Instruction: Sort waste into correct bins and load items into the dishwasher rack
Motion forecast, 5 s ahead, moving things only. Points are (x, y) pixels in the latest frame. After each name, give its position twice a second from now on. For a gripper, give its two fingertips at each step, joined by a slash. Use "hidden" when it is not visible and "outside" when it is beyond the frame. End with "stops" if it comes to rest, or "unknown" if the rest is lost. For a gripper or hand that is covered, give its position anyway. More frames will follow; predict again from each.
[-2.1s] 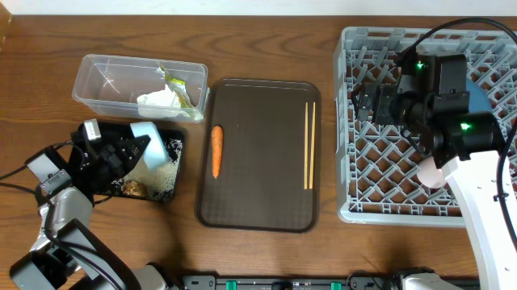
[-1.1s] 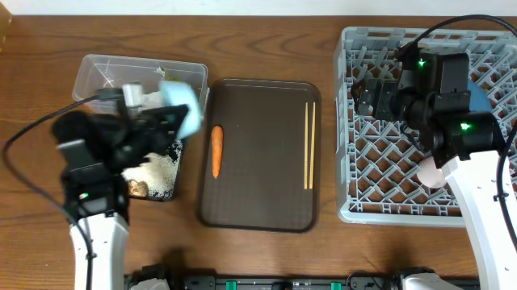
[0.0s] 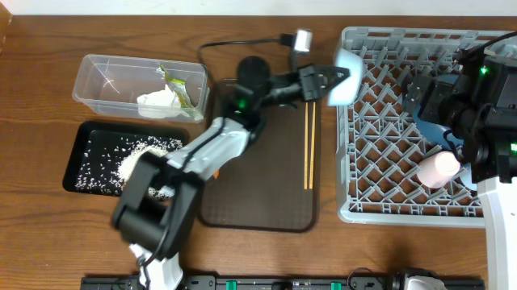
light blue bowl: (346, 77) (377, 94) (380, 104) (372, 113) (368, 112) (365, 110) stops
orange carrot: (217, 151) (217, 151) (217, 151) (217, 151) (217, 151) (217, 151) (217, 151) (217, 151) (222, 151) (208, 150) (176, 153)
robot's left gripper: (349, 70)/(349, 70) (380, 84)/(380, 84) (397, 99)/(397, 99) (377, 98)/(382, 90) (336, 72)/(341, 56) (280, 49)/(292, 32) (217, 103)/(253, 99) (206, 139)/(241, 144) (217, 147)/(232, 149) (221, 148)/(225, 148) (168, 143)/(173, 142)
robot's right gripper: (405, 83)/(450, 95) (404, 88)/(449, 100) (403, 92)/(448, 104) (403, 93)/(447, 105) (403, 93)/(448, 105) (397, 92)/(441, 102) (372, 89)/(415, 91) stops

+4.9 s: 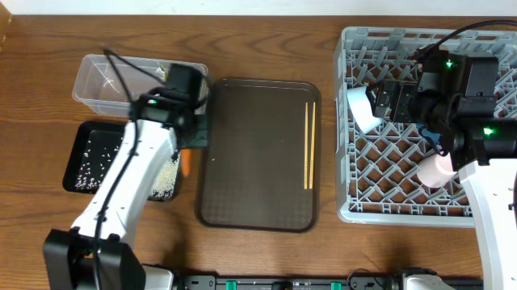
orange carrot: (186, 148) (156, 166) (156, 173) stops
wooden chopstick: (306, 146) (306, 146) (306, 146) (306, 146) (306, 146) (322, 119) (338, 90) (384, 101) (398, 122) stops
robot's left gripper: (180, 138)/(185, 138) (145, 163)/(150, 161) (131, 157)/(157, 144) (167, 111)/(205, 115) (167, 114)/(208, 120) stops
robot's right gripper: (369, 90)/(411, 93) (369, 90)/(411, 93) (367, 91)/(407, 93) (305, 118)/(327, 118) (295, 140)/(307, 141) (300, 145)/(300, 145) (348, 93)/(348, 93) (413, 103)/(413, 103) (360, 96)/(382, 95) (289, 133)/(303, 132) (298, 144)/(311, 144)

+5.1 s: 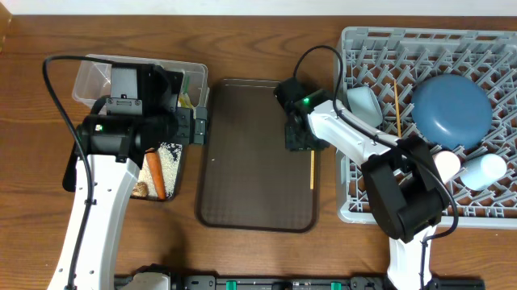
wooden chopstick: (313, 146) (305, 146) (295, 143) (340, 129) (386, 115) (407, 112) (397, 119) stops
robot's right gripper: (299, 144)/(312, 144) (305, 145)/(309, 145) (295, 141)/(295, 141) (323, 113)/(323, 113) (419, 100)/(419, 100) (400, 98)/(422, 101) (353, 102)/(391, 98) (354, 130)/(398, 115) (386, 157)/(444, 131) (357, 177)/(401, 157) (349, 178)/(391, 159)

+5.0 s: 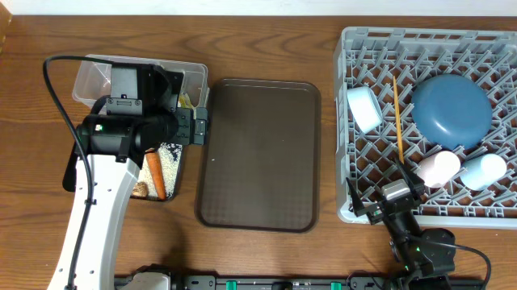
robot's left gripper: (167, 114)/(208, 121) (167, 114)/(208, 121) (167, 114)/(208, 121) (157, 108)/(202, 119) (149, 131)/(197, 145) (153, 153)/(198, 163) (157, 155)/(200, 166) (157, 155)/(201, 166) (158, 160)/(201, 170) stops

